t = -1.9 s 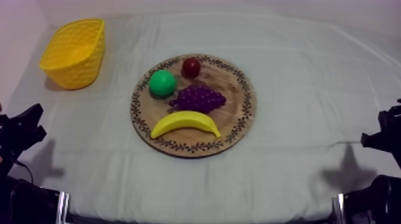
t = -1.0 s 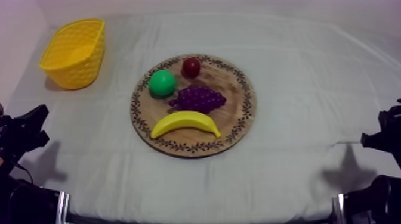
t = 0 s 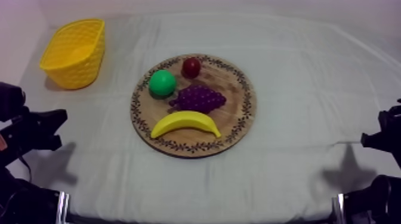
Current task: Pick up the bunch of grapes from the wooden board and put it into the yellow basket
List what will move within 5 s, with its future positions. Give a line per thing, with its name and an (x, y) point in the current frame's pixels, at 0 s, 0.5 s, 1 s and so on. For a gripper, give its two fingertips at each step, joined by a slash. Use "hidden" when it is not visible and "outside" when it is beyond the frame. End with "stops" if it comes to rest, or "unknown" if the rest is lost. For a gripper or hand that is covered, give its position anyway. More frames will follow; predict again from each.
robot's left gripper: (65, 120)/(65, 120) (61, 94)/(61, 94) (83, 67)/(83, 67) (143, 60)/(143, 60) (171, 69)/(171, 69) (174, 65)/(180, 80) (176, 57)/(187, 85) (185, 64)/(197, 94) (189, 75)/(201, 105) (194, 80)/(205, 110) (196, 84)/(208, 114)

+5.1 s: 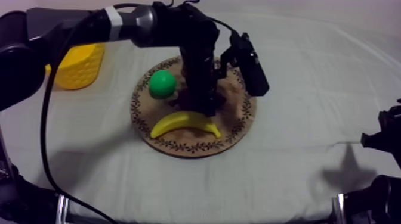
purple bunch of grapes: (199, 99) (199, 99) (196, 101) (193, 95) (187, 68) (165, 45) (120, 30) (75, 14) (59, 19) (71, 38) (81, 54)
robot's left gripper: (196, 84)/(208, 114) (194, 88)/(206, 115) (190, 93)/(200, 116) (188, 85)/(199, 109) (181, 52)/(195, 77) (163, 34)/(181, 55) (117, 14)/(137, 24) (65, 18)/(86, 20) (51, 23)/(71, 23) (63, 42)/(84, 43) (54, 41)/(84, 40)

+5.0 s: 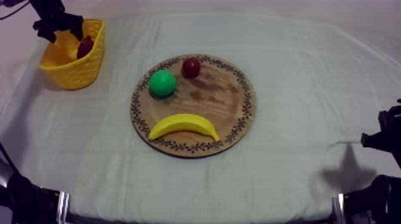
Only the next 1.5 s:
robot's left gripper: (54, 41)/(84, 40) (48, 36)/(60, 35) (41, 69)/(42, 69) (46, 124)/(47, 124)

